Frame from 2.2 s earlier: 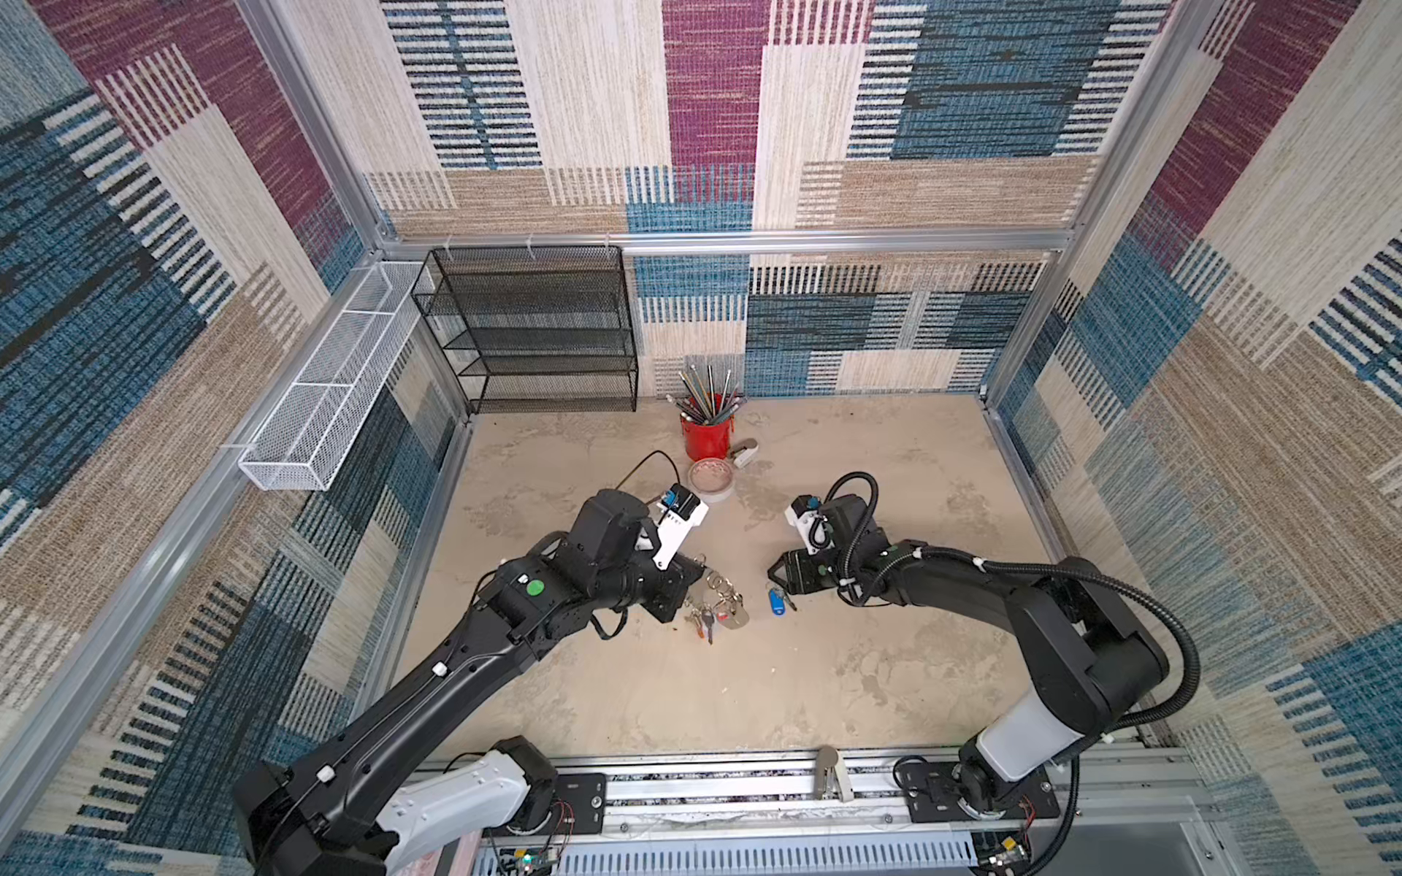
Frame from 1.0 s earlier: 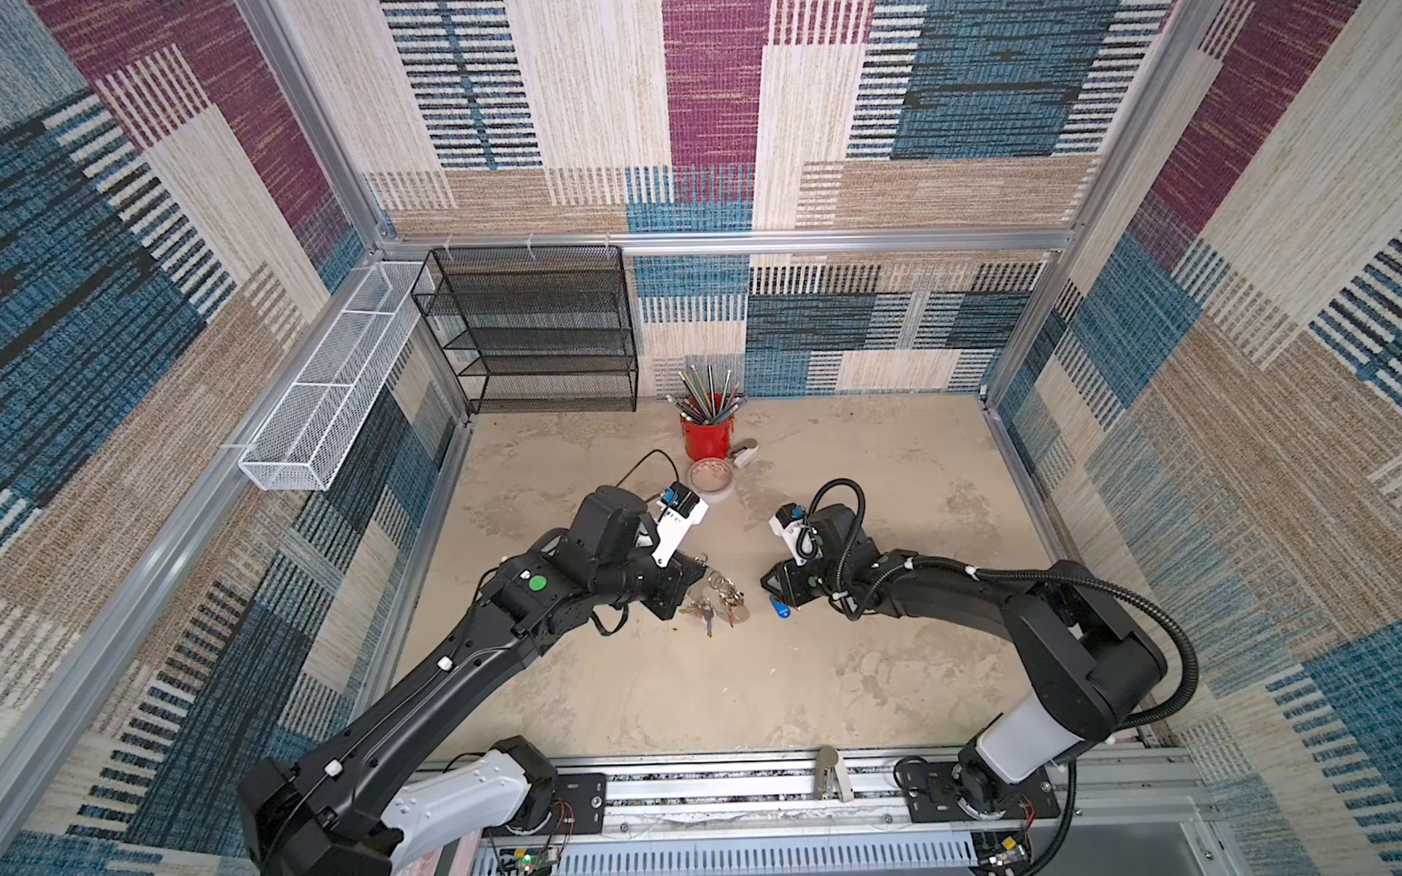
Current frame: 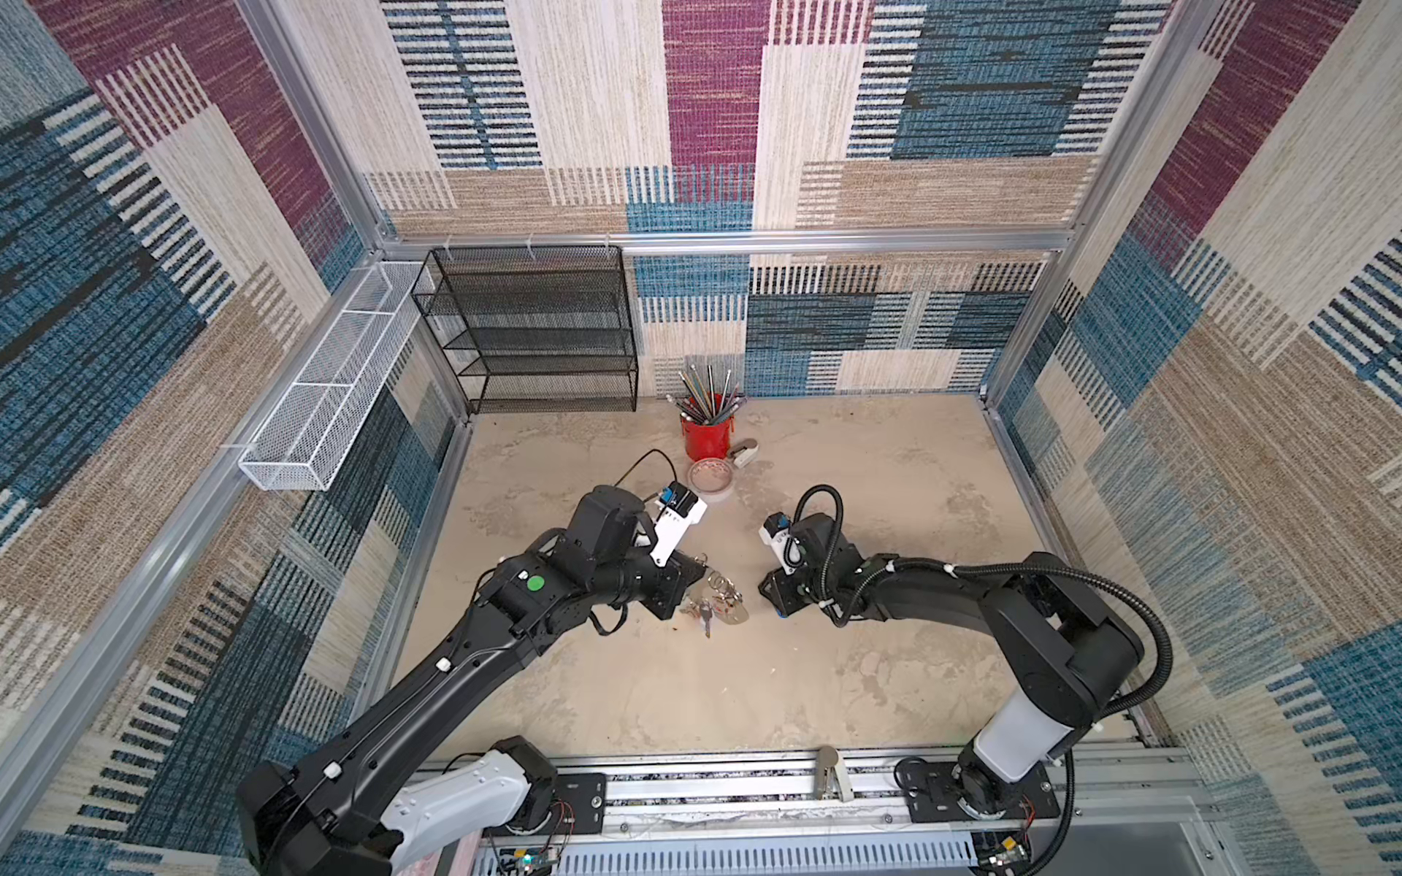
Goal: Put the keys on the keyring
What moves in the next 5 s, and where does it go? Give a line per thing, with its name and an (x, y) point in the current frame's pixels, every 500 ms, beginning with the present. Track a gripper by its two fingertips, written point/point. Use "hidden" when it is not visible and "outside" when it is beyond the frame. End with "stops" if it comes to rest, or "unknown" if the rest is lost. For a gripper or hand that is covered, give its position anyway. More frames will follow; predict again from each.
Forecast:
metal keyring holder with keys: (716, 596) (716, 593) (719, 591) (719, 591) (719, 583) (743, 585) (746, 587) (750, 587) (751, 589) (750, 591) (737, 591)
key with blue tag: hidden hidden hidden (751, 583) (762, 547) (758, 550) (749, 553) stops
left gripper: (708, 567)/(705, 574) (708, 565)/(705, 572) (710, 563)/(708, 569) (710, 563)/(708, 569) (712, 554)/(710, 561) (734, 552)/(732, 558) (738, 554)/(735, 560) (740, 556)/(738, 562) (742, 560)/(740, 566) (741, 561)/(739, 567) (730, 559)/(728, 565)
right gripper: (760, 589)/(782, 615) (767, 591)/(784, 615) (773, 602)/(782, 615) (756, 572)/(760, 576) (762, 528)/(765, 534) (760, 528)/(762, 534) (747, 535)/(750, 542) (740, 538)/(742, 545) (742, 530)/(744, 537) stops

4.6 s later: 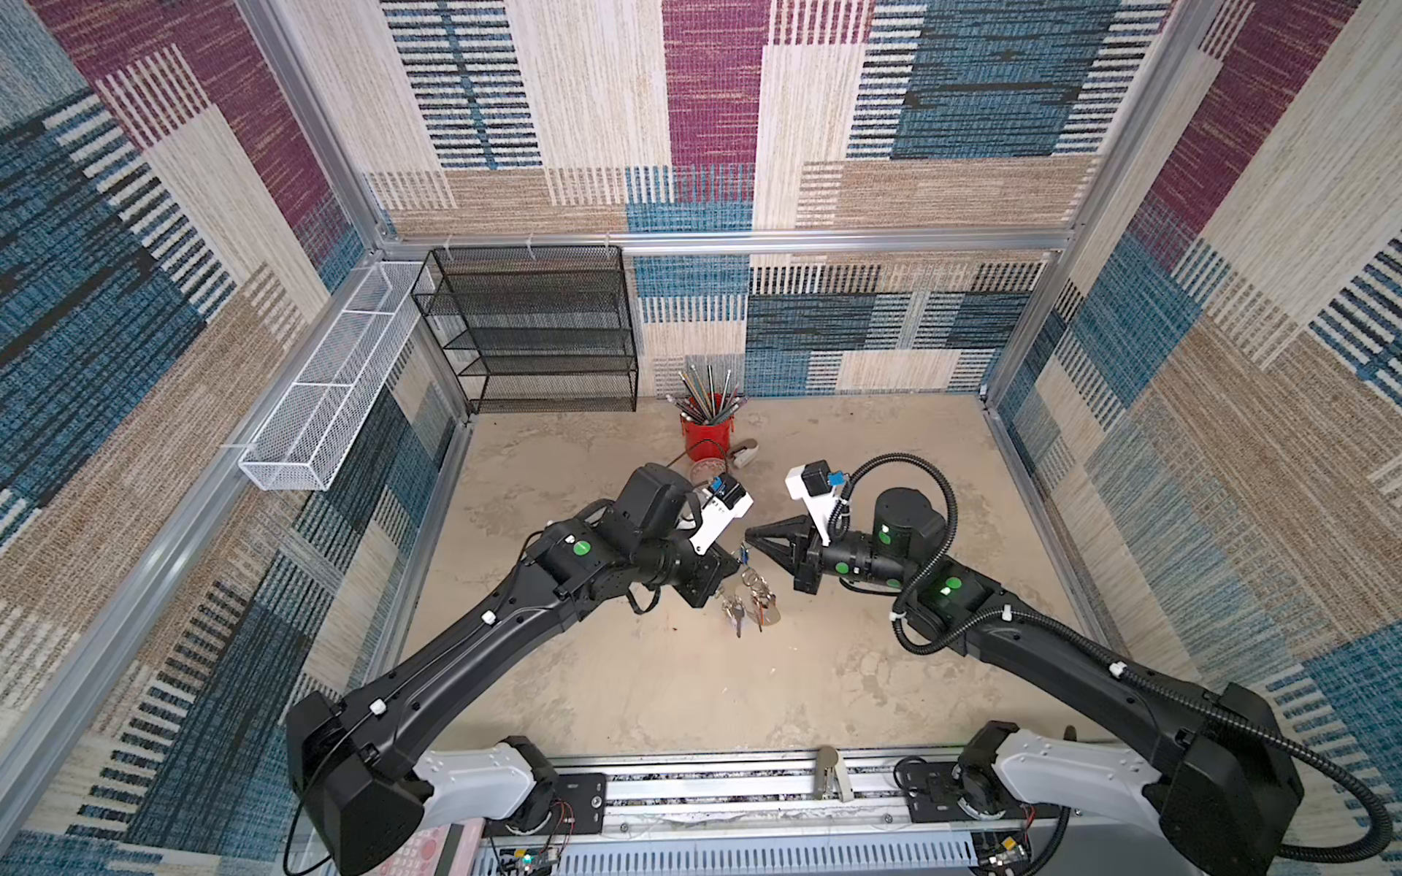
metal keyring holder with keys: (749, 591) (734, 591) (743, 589) (743, 589) (742, 590) (740, 591) (737, 588) (731, 585) (733, 581) (739, 571) (753, 561)
right gripper: (743, 532)/(745, 539) (747, 521)/(747, 528) (739, 531)/(741, 538) (735, 539)/(737, 546) (733, 539)/(734, 545) (731, 539)/(733, 546) (727, 541)/(729, 547) (725, 539)/(727, 545) (726, 537)/(729, 544) (734, 532)/(735, 539) (764, 494)/(756, 514)

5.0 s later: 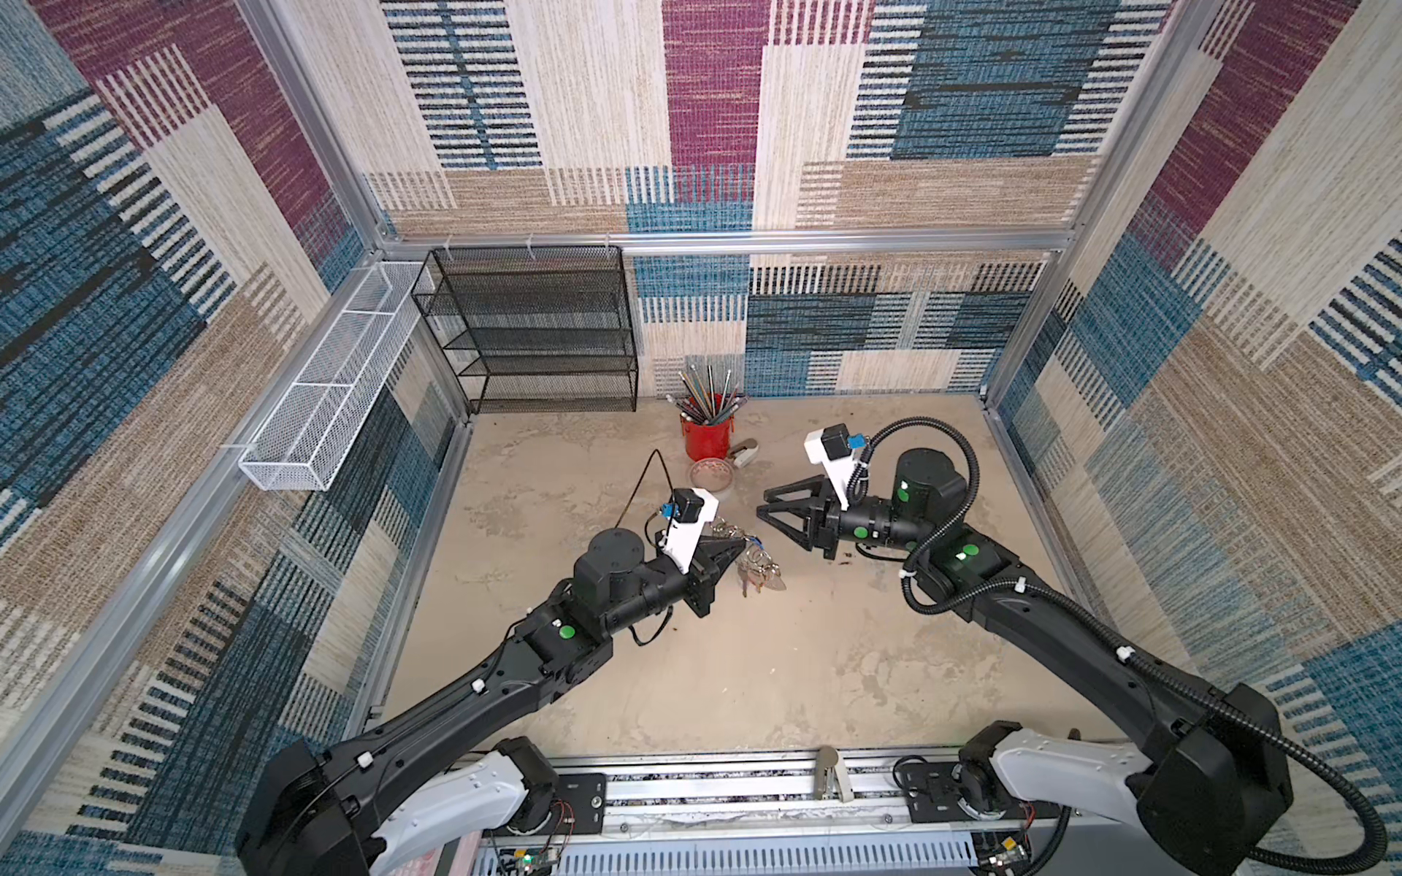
metal keyring holder with keys: (751, 561) (771, 572) (773, 570) (771, 570) (768, 577) (762, 588) (764, 593) (760, 595) stops
key with blue tag: (754, 545) (771, 561) (771, 559) (771, 560) (772, 568) stops
left gripper: (747, 539)/(747, 545) (767, 552)/(767, 558) (769, 555)/(769, 560) (771, 557)/(771, 562) (766, 563)/(766, 570) (764, 565)/(764, 572) (761, 568)/(761, 575) (750, 558)/(757, 578) (741, 553)/(751, 577) (744, 533)/(752, 555) (750, 541)/(756, 559)
right gripper: (765, 493)/(756, 512) (760, 510)/(756, 532) (763, 527)/(763, 542) (764, 539)/(764, 548) stops

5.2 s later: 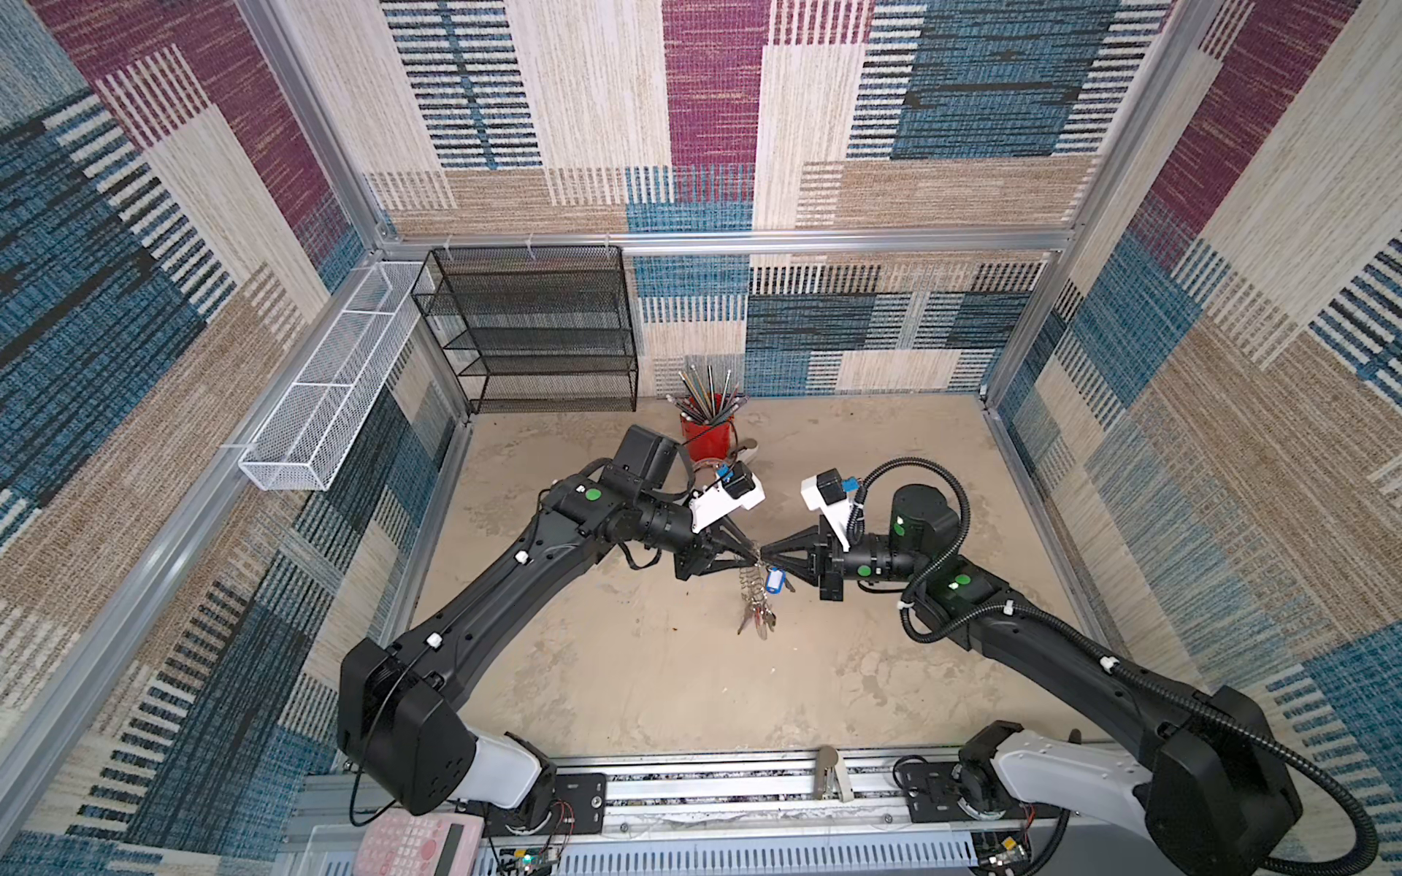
right gripper: (760, 550)/(762, 556) (760, 551)/(762, 558) (764, 549)/(765, 561) (765, 550)/(767, 563) (766, 550)/(768, 561) (777, 529)/(774, 543) (776, 537)/(771, 559) (771, 547)/(772, 562) (768, 546)/(772, 554) (784, 519)/(782, 536) (786, 512)/(782, 531)

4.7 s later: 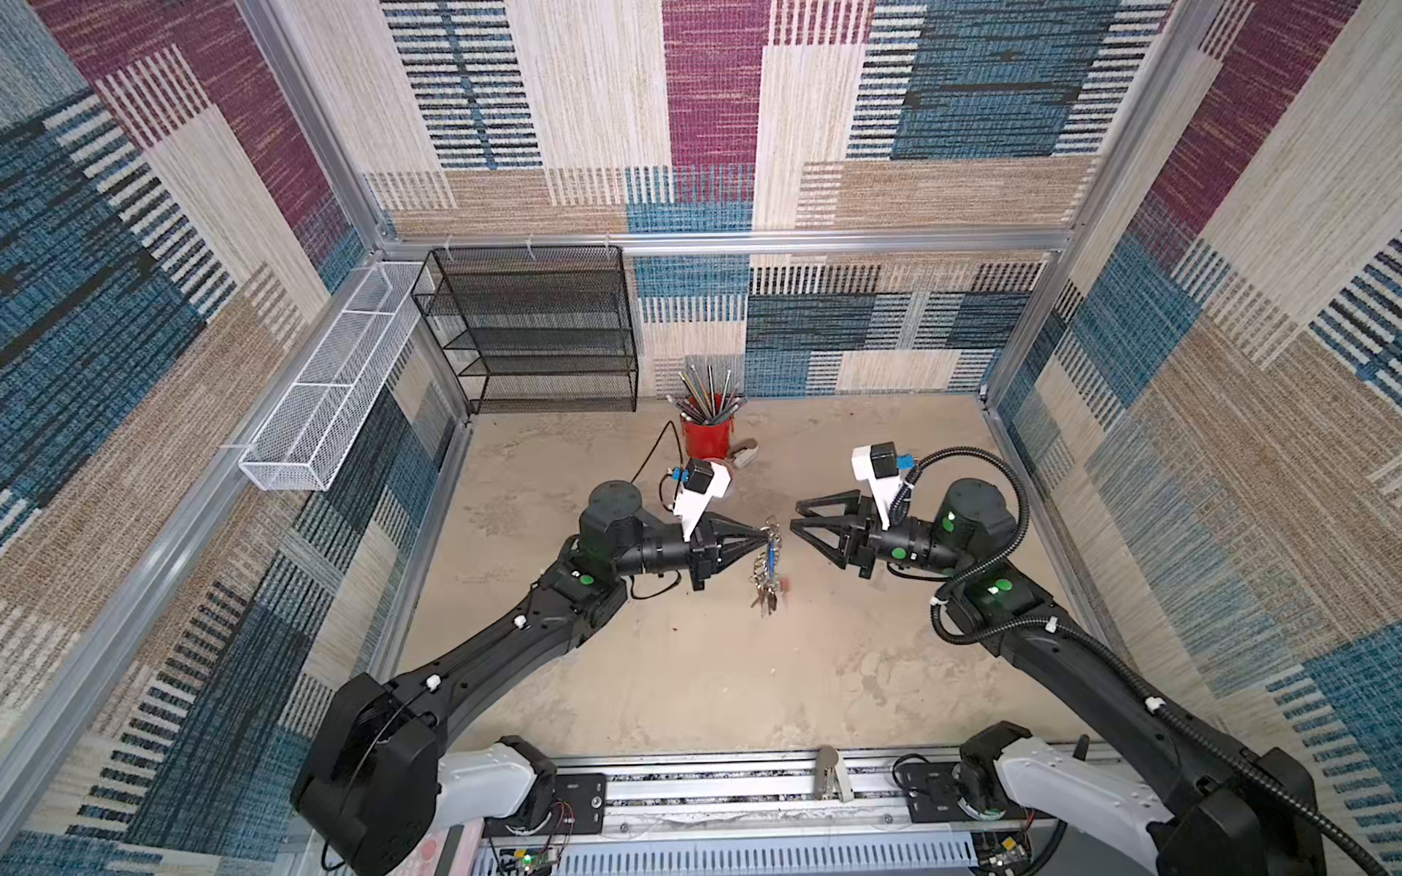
right gripper: (795, 504)/(789, 526) (780, 517)/(778, 535) (769, 529)/(769, 542) (769, 535)/(770, 545) (769, 540)/(771, 549) (765, 546)/(768, 555) (763, 547)/(764, 559) (762, 547)/(762, 559) (761, 546)/(761, 556) (762, 539)/(761, 552) (767, 521)/(765, 543)

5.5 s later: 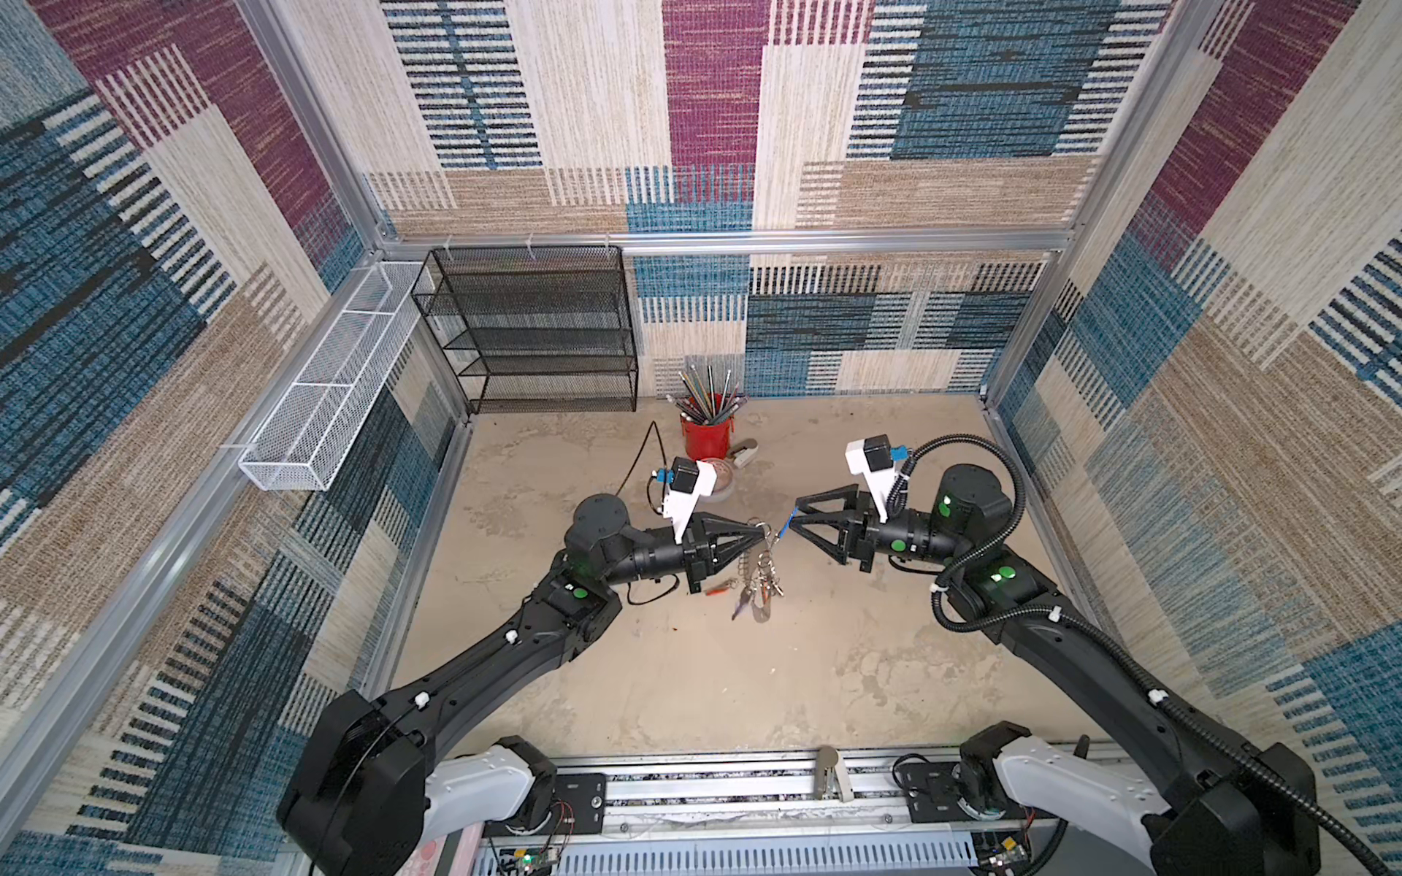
key with blue tag: (782, 530) (773, 550) (771, 553) (776, 552) (774, 556) stops
right gripper: (795, 499)/(789, 523) (821, 469)/(802, 491) (798, 483)/(784, 511) (775, 504)/(769, 529) (784, 501)/(776, 528) (771, 518)/(768, 539) (765, 529)/(765, 541) stops

